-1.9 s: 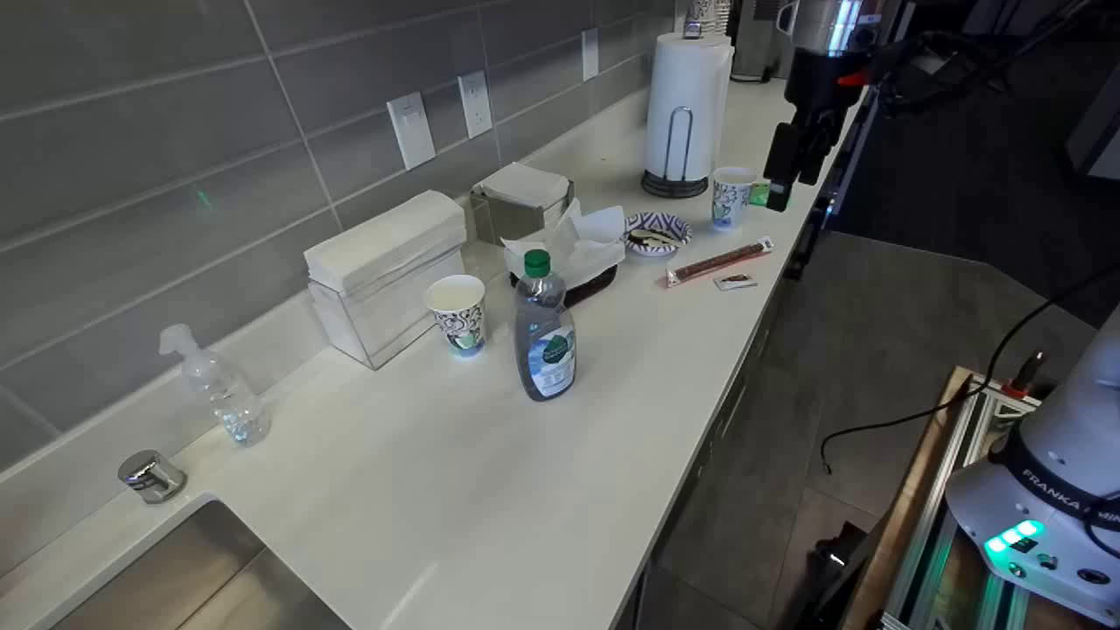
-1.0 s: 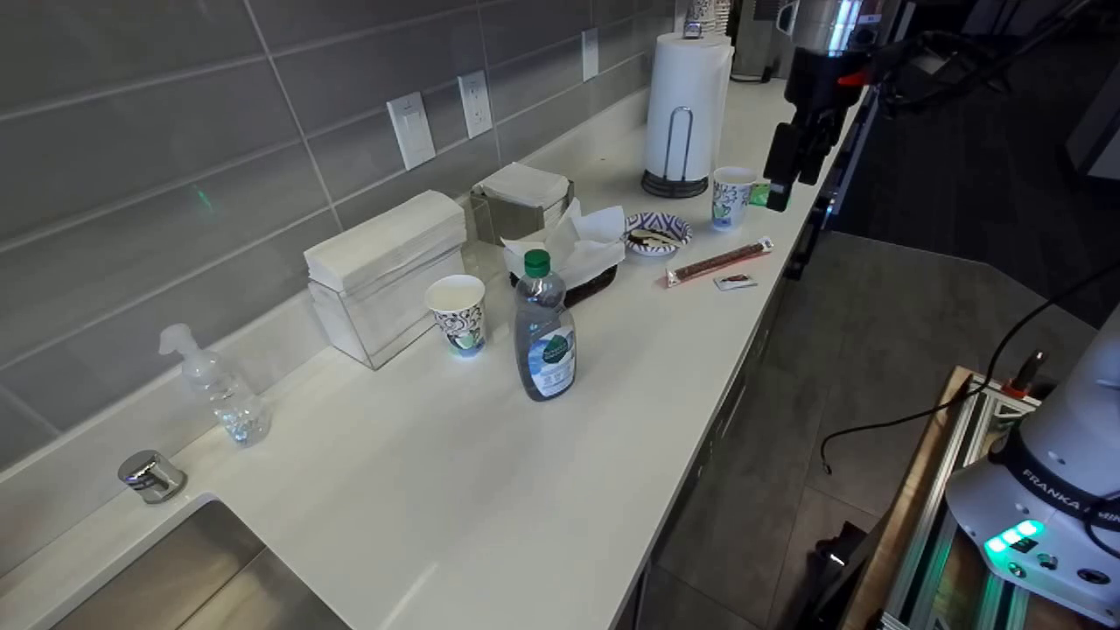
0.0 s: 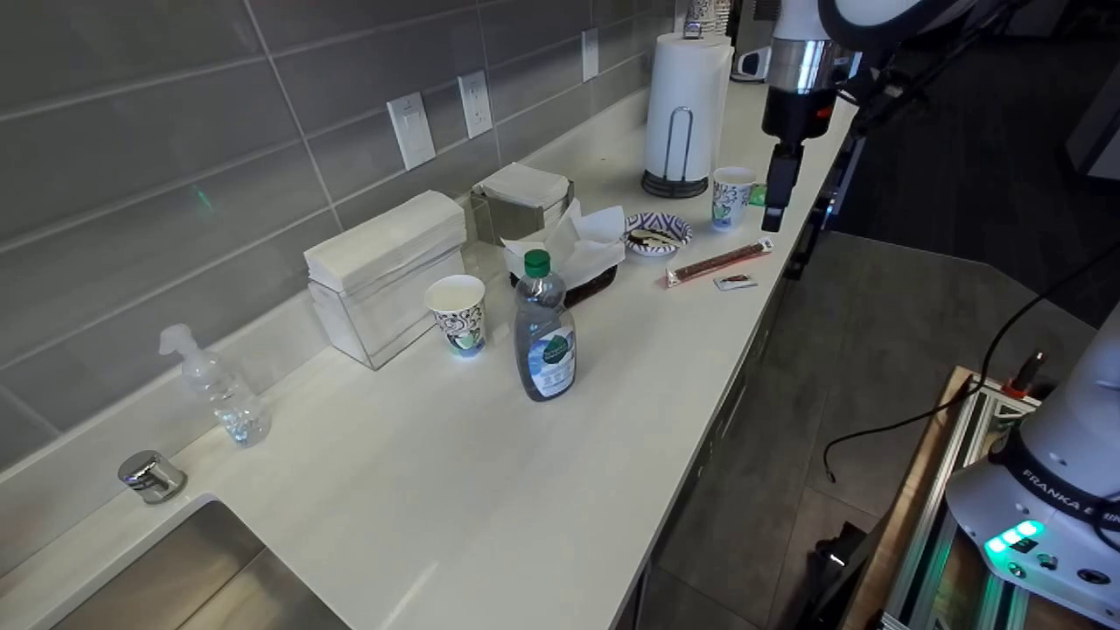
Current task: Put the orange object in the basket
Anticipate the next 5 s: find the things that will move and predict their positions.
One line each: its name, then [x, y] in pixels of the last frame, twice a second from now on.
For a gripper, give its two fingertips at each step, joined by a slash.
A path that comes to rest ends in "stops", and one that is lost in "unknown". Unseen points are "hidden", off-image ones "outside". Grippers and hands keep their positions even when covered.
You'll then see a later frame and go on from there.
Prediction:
small white packet: [735, 282] [735, 282] [735, 282] [735, 282] [735, 282] [735, 282] [735, 282] [735, 280] [702, 243] [631, 161] [566, 148]
gripper: [777, 203]/[771, 229] [767, 224]/[776, 250] [766, 227]/[777, 255] [747, 243]/[764, 272] [730, 260]/[745, 284] [719, 276]/[732, 296] [719, 281]/[729, 296] [722, 285]/[723, 288] [692, 259]/[692, 260] [614, 156]/[614, 156] [541, 134]/[541, 135]

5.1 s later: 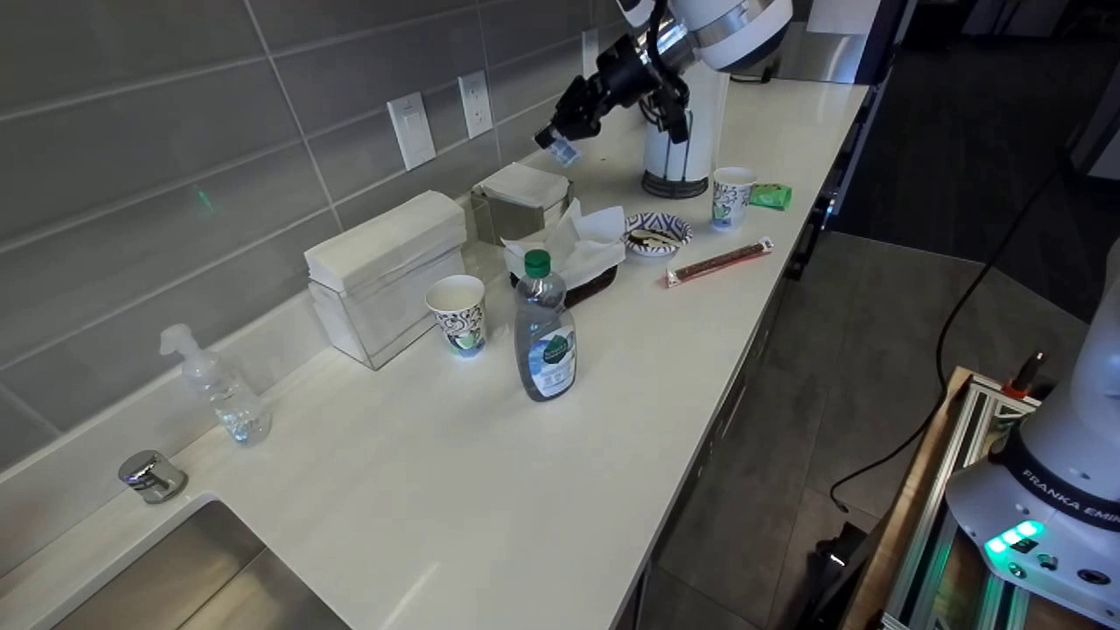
small white packet: [558, 149] [560, 203] [565, 229] hidden hidden hidden hidden hidden hidden hidden hidden
gripper: [539, 144]/[539, 144] [541, 194]/[542, 197] [556, 198]/[560, 216] [641, 196]/[648, 219] [715, 222]/[733, 248] [719, 232]/[746, 261] [716, 243]/[745, 268] [700, 247]/[722, 267] [683, 258]/[701, 274] [677, 267]/[692, 281] [681, 272]/[686, 277]

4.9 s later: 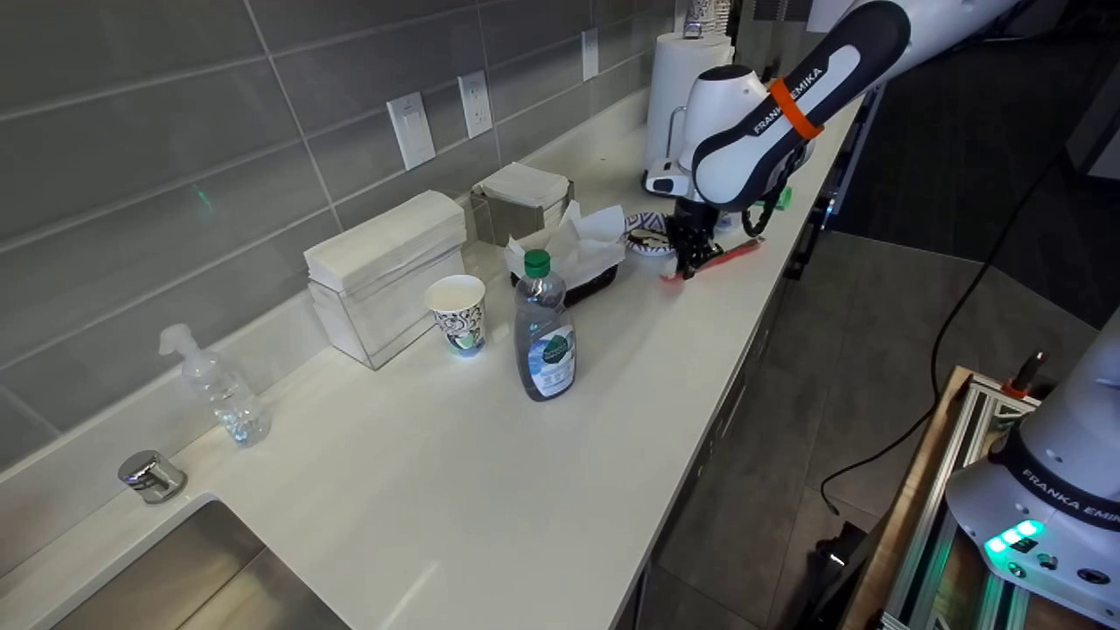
orange wrapped snack stick: [714, 261] [699, 256] [653, 221] [607, 187] [572, 169] [553, 174] [526, 187] [526, 213] [528, 226] [533, 247] [541, 267]
gripper: [681, 271]/[687, 277] [674, 270]/[679, 275] [646, 229]/[651, 235] [582, 158]/[586, 165] [527, 161]/[530, 168] [521, 163]/[525, 170] [489, 172]/[493, 179] [490, 199]/[493, 206] [497, 214]/[500, 221] [503, 237]/[506, 243] [509, 201]/[522, 224]

